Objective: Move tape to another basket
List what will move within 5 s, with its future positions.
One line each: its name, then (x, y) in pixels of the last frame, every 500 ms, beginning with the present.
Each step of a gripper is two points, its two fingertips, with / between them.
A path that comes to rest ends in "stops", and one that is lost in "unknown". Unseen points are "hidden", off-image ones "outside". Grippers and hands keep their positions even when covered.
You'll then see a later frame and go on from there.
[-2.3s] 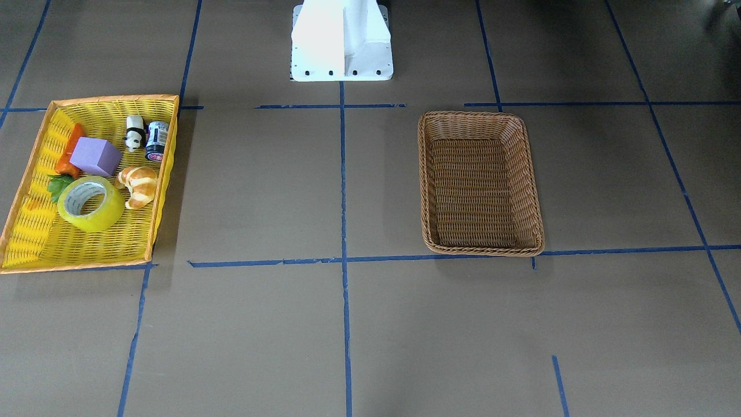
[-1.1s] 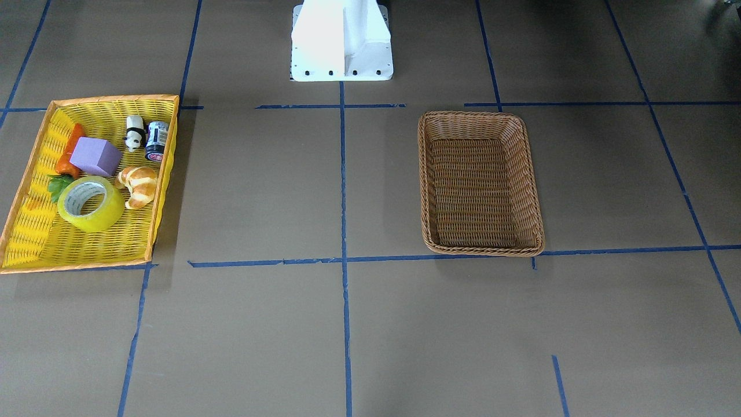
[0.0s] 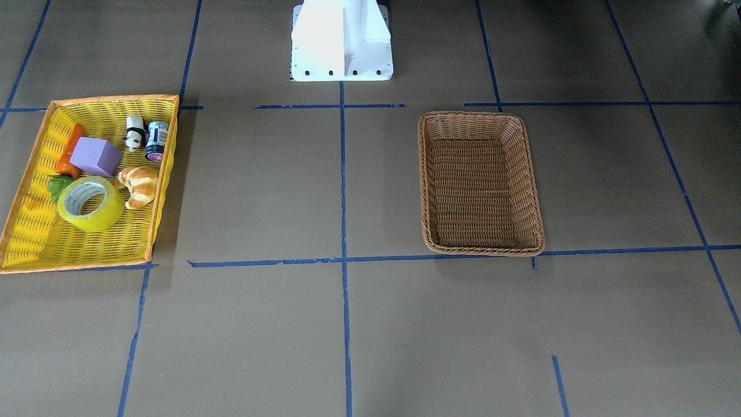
yellow tape roll: (90, 204) (90, 204) (90, 204) (90, 204) (90, 204) (90, 204) (90, 204) (90, 204) (90, 204) (89, 201) (73, 192)
robot's right gripper: outside outside (12, 184)/outside (43, 193)/outside (66, 209)/(20, 212) (78, 215)/(33, 218) (83, 211)/(38, 215) (91, 204)/(48, 208) (92, 202)/(51, 206) (78, 205)/(68, 206) (64, 197)/(54, 199)

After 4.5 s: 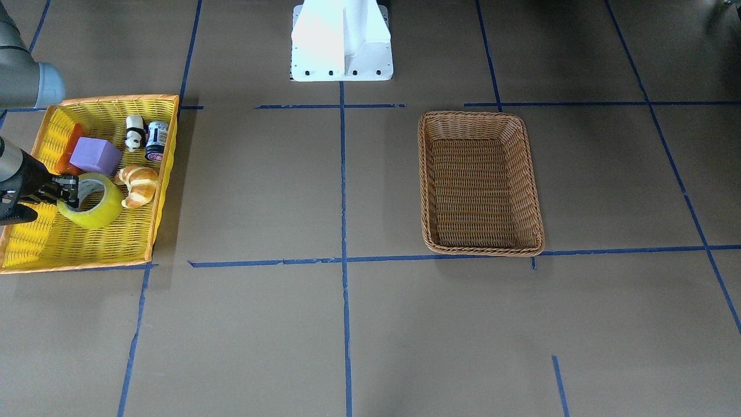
yellow tape roll: (89, 200) (73, 192) (105, 189) (146, 182) (200, 152) (240, 119) (271, 81) (292, 48) (307, 20) (317, 6) (323, 4)
robot's left gripper: outside outside outside outside/(714, 171) (646, 175)/(617, 167) (573, 154)/(550, 141) (502, 115)/(487, 100) (430, 43)/(427, 21) (384, 13)/outside (363, 1)/outside outside
robot's right gripper: (78, 205)/(68, 206) (63, 197)/(53, 198) (55, 191)/(45, 193) (137, 186)/(129, 186) (197, 157)/(191, 158) (230, 127)/(226, 129) (273, 94)/(270, 98) (298, 54)/(296, 60) (312, 13)/(311, 20) outside/(320, 7) (325, 2)/(324, 9)

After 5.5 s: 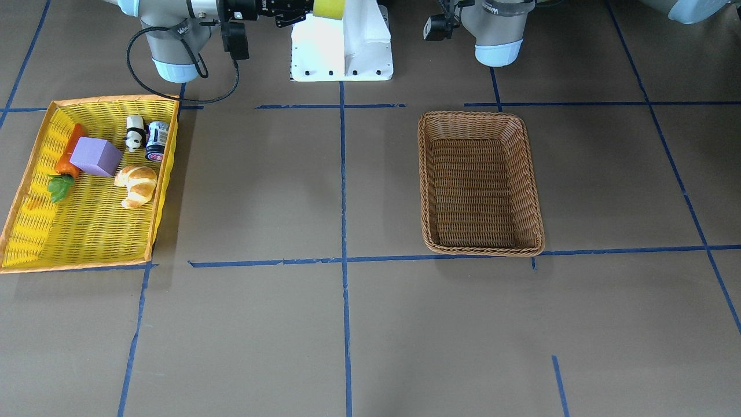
yellow tape roll: (329, 3) (331, 3) (334, 3) (339, 3) (345, 3) (369, 21) (393, 40) (419, 70) (445, 114) (465, 142) (473, 158)
robot's left gripper: outside outside outside outside outside outside (379, 15)/(379, 10) (401, 76)/(399, 72) (427, 119)/(422, 118) (446, 146)/(439, 146) (460, 165)/(453, 165)
robot's right gripper: outside/(330, 5) outside/(334, 4) outside/(334, 5) outside/(333, 8) outside/(325, 18) outside/(322, 22) (305, 24)/(301, 60) (282, 114)/(258, 142) (232, 184)/(193, 199) (159, 212)/(109, 222) (62, 209)/(5, 222)

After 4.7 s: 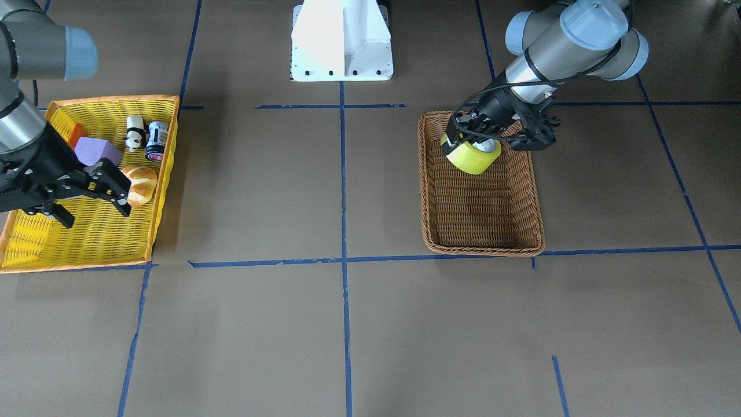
yellow tape roll: (471, 149) (474, 162) (476, 175) stops
robot's left gripper: (451, 152)/(444, 153) (463, 168)/(456, 168) (461, 170)/(452, 171) (487, 175)/(458, 176) (558, 180)/(515, 179) (674, 176)/(630, 170) (722, 156)/(680, 152) (740, 141)/(700, 138) outside/(718, 132) outside/(736, 126) outside
robot's right gripper: (127, 212)/(75, 223) (32, 207)/outside outside outside outside outside outside outside outside outside outside

